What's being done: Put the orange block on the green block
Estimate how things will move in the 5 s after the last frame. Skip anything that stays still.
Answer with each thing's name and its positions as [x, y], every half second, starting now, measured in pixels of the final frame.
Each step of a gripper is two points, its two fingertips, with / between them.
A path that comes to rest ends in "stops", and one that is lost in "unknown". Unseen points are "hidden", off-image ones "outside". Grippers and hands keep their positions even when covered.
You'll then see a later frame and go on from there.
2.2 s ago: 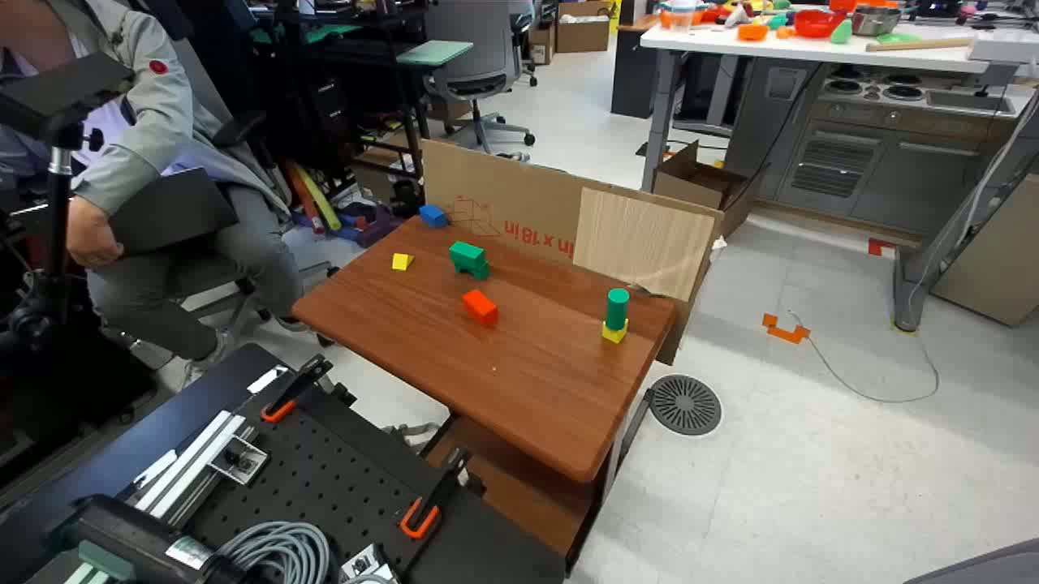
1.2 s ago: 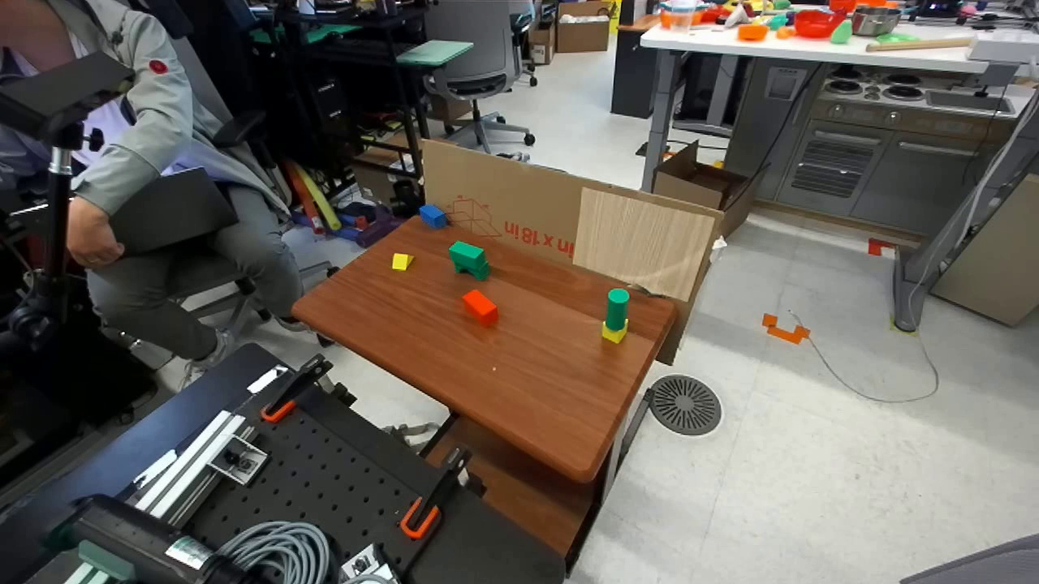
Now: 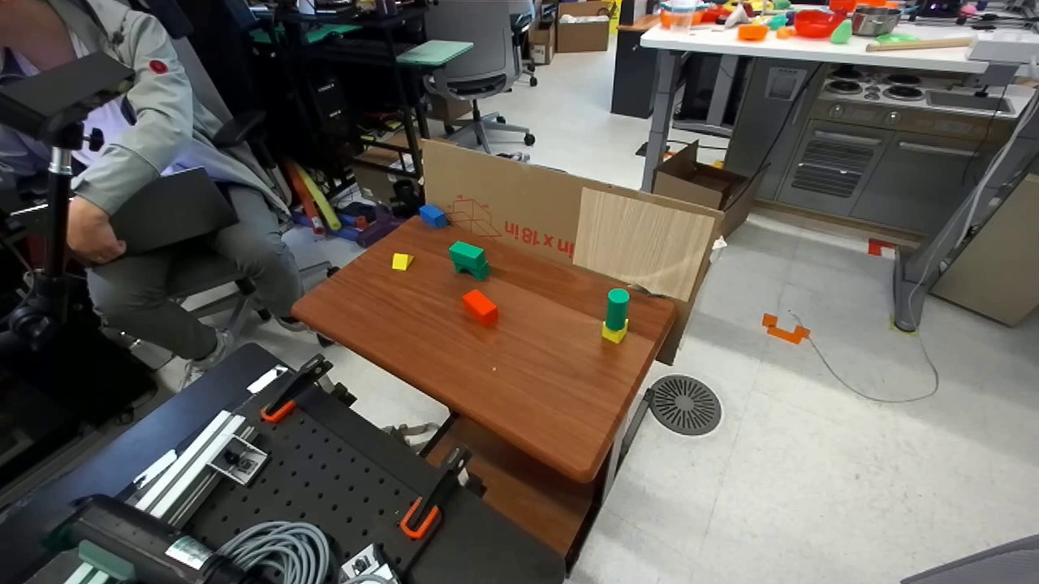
gripper: [248, 23]/[191, 31] [255, 37]/[198, 43] [315, 140]/[262, 132] [388, 239]/[345, 216] [419, 316]/[386, 284] [435, 349]/[406, 312] [464, 351]/[436, 315] [485, 342]/[457, 308] [492, 317]/[463, 287] [488, 323]/[459, 295] [494, 332]/[464, 307]

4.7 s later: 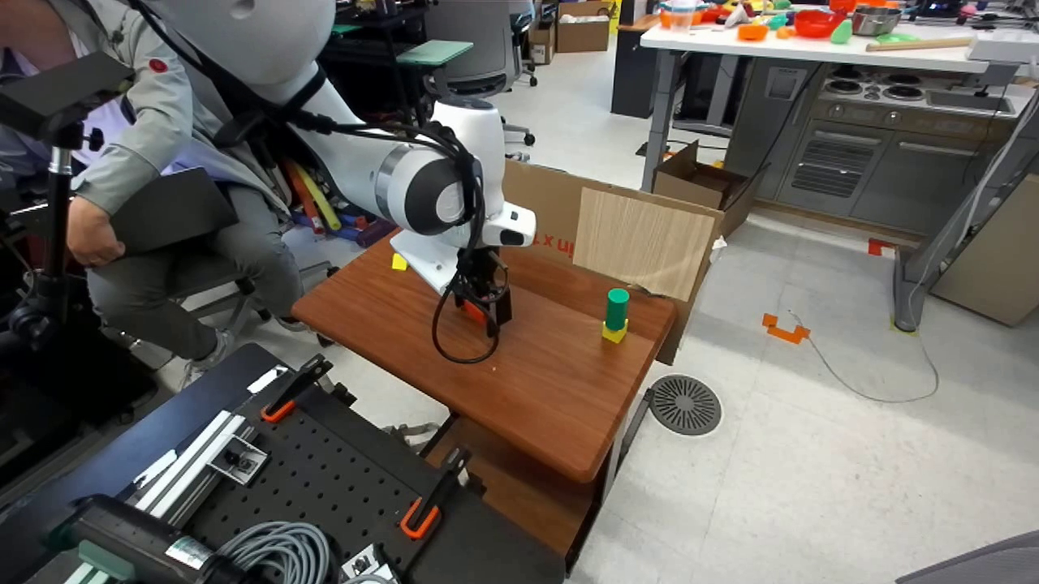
orange block: [479, 307] [480, 304] [481, 302] [478, 243] [470, 220] [466, 225] [464, 237] stops
gripper: [491, 332]/[461, 305] [492, 326]/[469, 307] [493, 316]/[471, 300] [493, 256]/[469, 241] [484, 234]/[458, 220] [479, 238]/[452, 226] [477, 251]/[450, 239] [479, 257]/[452, 246] [482, 253]/[455, 243] [482, 253]/[451, 242] [487, 251]/[448, 238]

